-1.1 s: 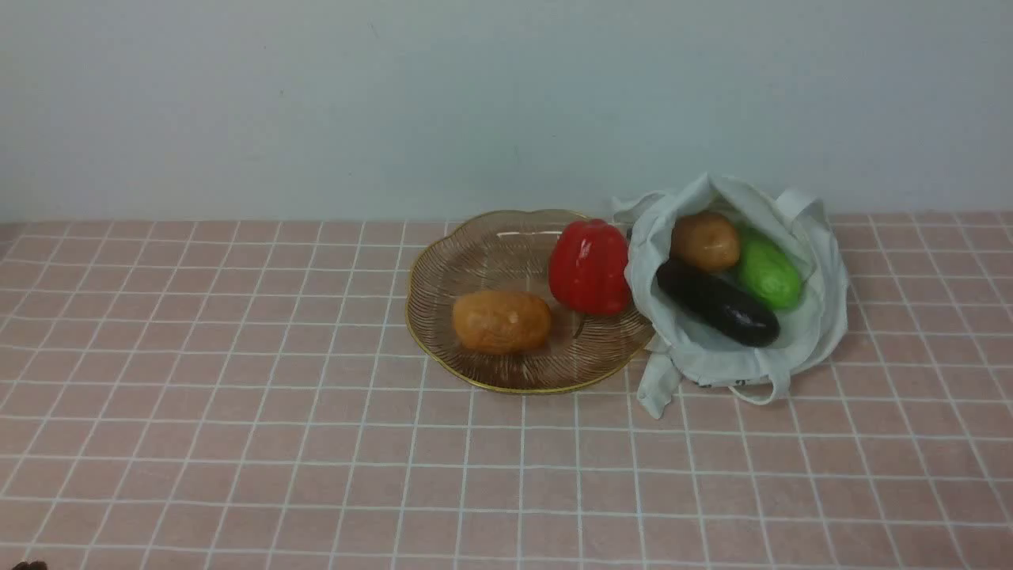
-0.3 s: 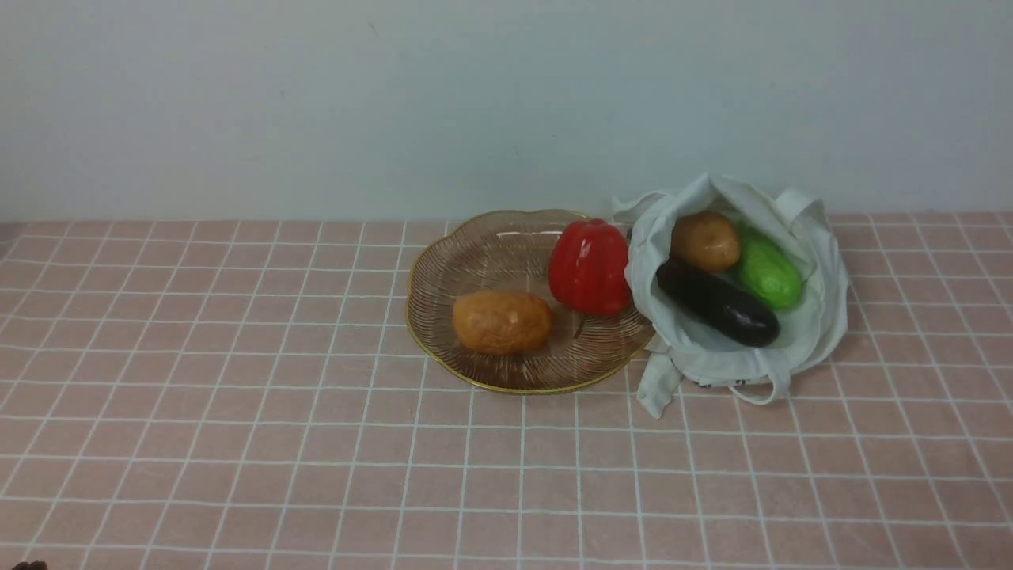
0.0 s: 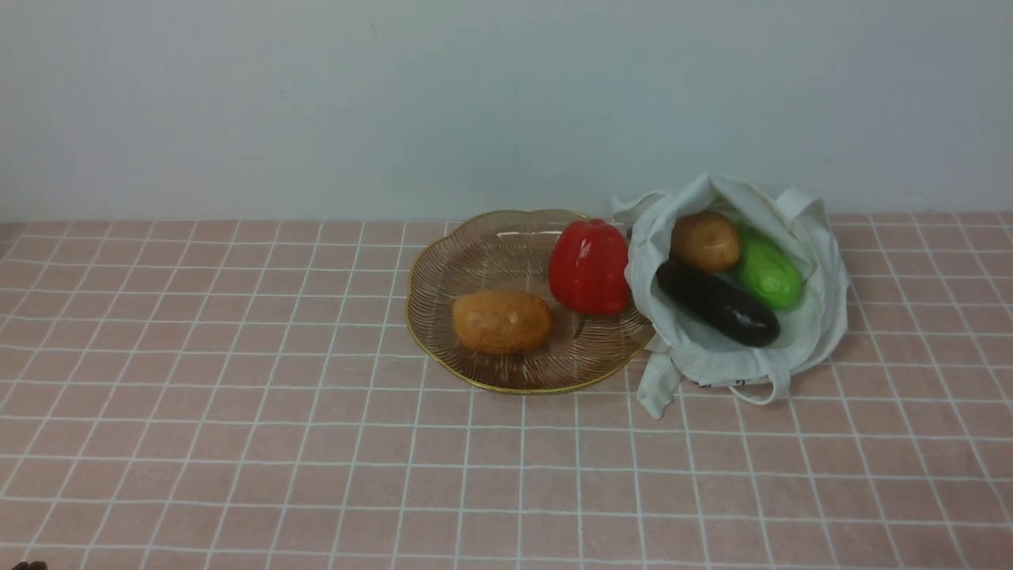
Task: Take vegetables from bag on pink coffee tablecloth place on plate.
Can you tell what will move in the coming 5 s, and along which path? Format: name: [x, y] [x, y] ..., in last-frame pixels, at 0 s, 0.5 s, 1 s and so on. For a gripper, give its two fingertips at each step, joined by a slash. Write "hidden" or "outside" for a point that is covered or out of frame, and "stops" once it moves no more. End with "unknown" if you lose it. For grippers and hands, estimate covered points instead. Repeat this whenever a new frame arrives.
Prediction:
brown potato: [704, 242] [704, 242] [704, 242] [704, 242] [704, 242] [707, 243] [728, 244] [762, 244] [527, 221] [530, 261] [508, 263]
robot's right gripper: outside outside outside [918, 349]/[918, 349] [749, 274]/[757, 274] [688, 239]/[746, 229] [692, 249]/[738, 239] [753, 248]/[809, 239] [516, 237]/[562, 219] [517, 265]/[575, 233] [597, 43]/[655, 13]

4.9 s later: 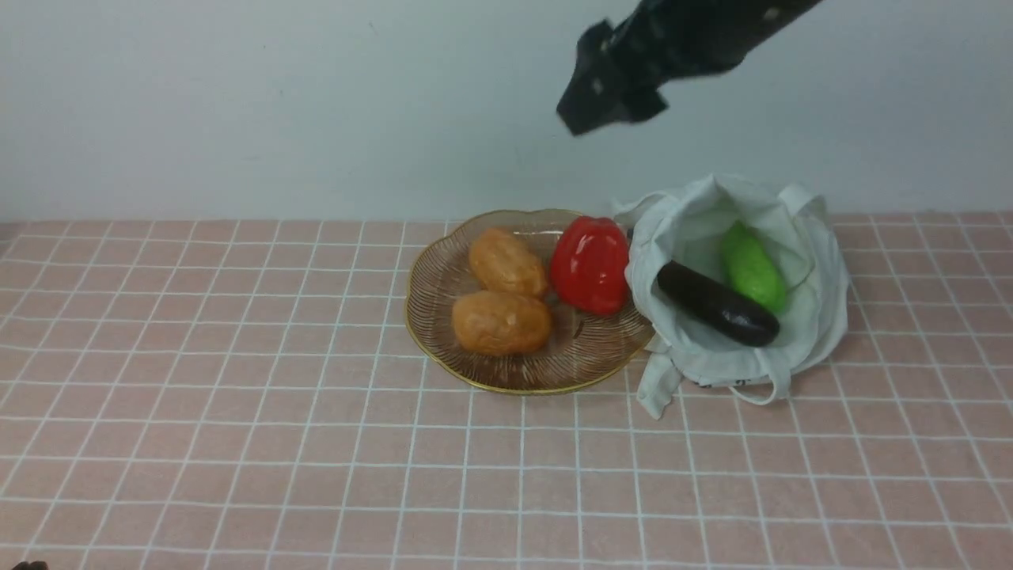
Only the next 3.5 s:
robot's right gripper: [572, 102]/[632, 65] outside [949, 353]/[949, 353] [914, 453]/[914, 453] outside outside outside outside

